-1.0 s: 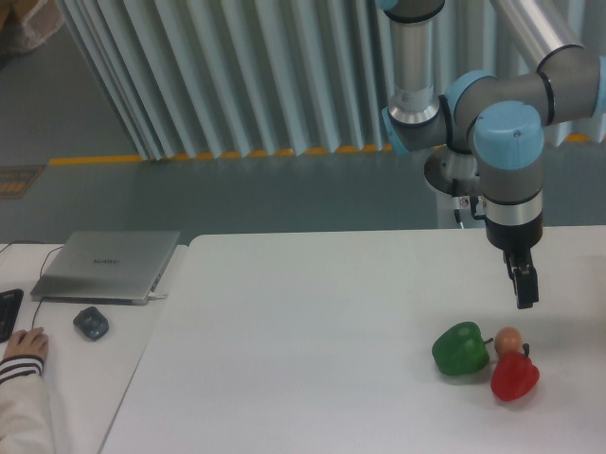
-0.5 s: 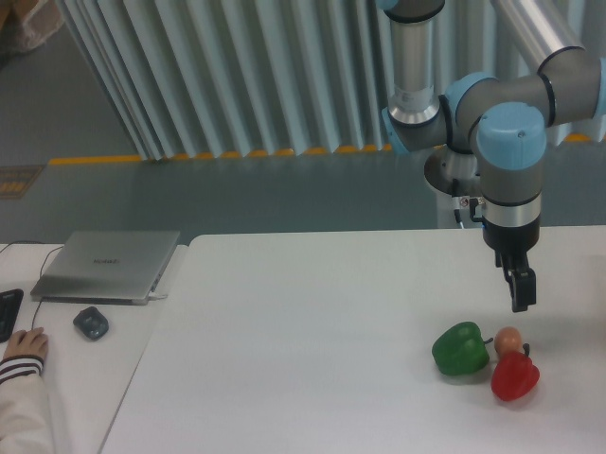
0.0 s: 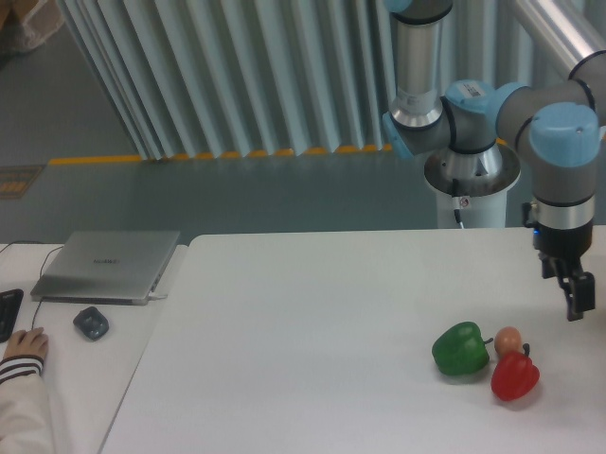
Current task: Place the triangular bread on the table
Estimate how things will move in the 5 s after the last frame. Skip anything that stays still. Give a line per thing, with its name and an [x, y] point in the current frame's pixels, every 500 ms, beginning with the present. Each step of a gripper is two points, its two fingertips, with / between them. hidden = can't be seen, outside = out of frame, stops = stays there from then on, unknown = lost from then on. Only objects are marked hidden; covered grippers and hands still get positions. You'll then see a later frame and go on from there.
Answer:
gripper: [575, 317]/[549, 279] outside outside outside outside outside outside outside outside outside outside

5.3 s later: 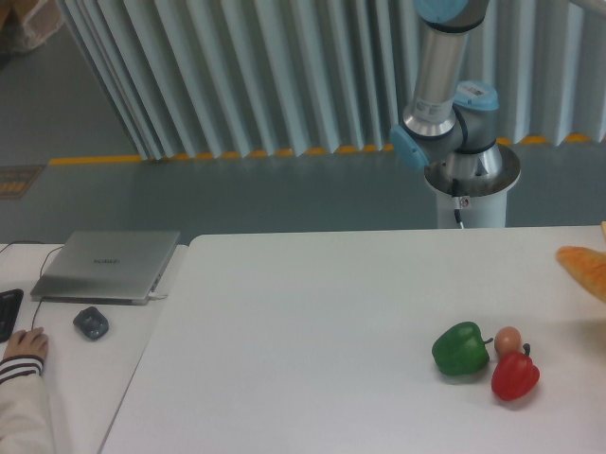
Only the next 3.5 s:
triangular bread: [598, 274] [538, 307] [477, 340] [416, 358] [446, 382] [465, 398] stops
gripper: outside [564, 288]/[561, 285] [496, 325]/[492, 321] [428, 342]/[423, 338] [449, 362]/[445, 359] [476, 381]/[471, 378] [501, 390]/[456, 365] [500, 371]/[460, 341]

